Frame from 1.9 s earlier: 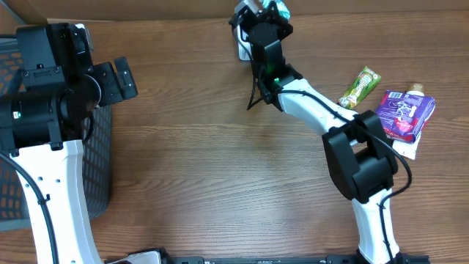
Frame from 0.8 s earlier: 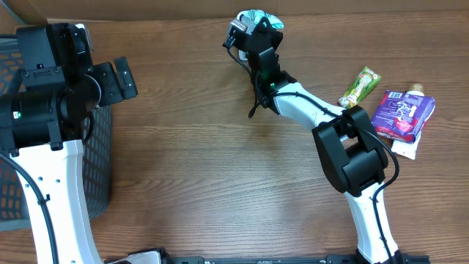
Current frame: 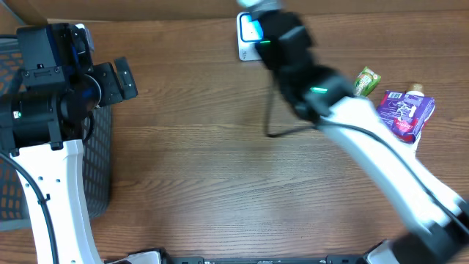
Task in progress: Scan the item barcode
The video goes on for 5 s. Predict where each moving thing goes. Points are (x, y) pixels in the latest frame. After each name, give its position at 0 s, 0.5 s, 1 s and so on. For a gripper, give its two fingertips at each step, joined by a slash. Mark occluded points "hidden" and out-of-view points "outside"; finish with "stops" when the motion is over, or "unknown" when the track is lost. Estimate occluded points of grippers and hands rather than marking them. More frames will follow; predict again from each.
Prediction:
teal packet: (256, 0) (389, 94) (368, 105) stops
robot's left gripper: (80, 89)/(126, 75) (80, 89)/(126, 75) (80, 89)/(126, 75) (80, 89)/(126, 75) (80, 89)/(126, 75) (80, 89)/(126, 75) (80, 89)/(126, 75) (80, 89)/(126, 75) (80, 89)/(126, 75) (98, 93)/(149, 97) (135, 139)/(178, 146)
robot's right gripper: (283, 20)/(283, 20) (396, 87)/(396, 87) (375, 86)/(400, 115) (384, 64)/(412, 97) (429, 77)/outside (385, 134)/(422, 146) (344, 150)/(383, 145) (340, 152)/(380, 145) stops

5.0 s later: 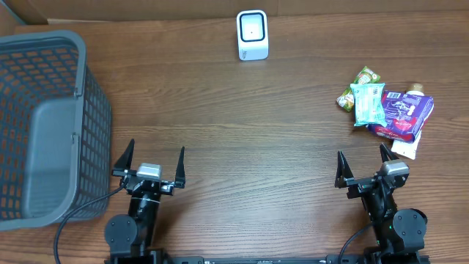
robot's left gripper: (135, 139)/(178, 146) (137, 153)/(177, 157) stops

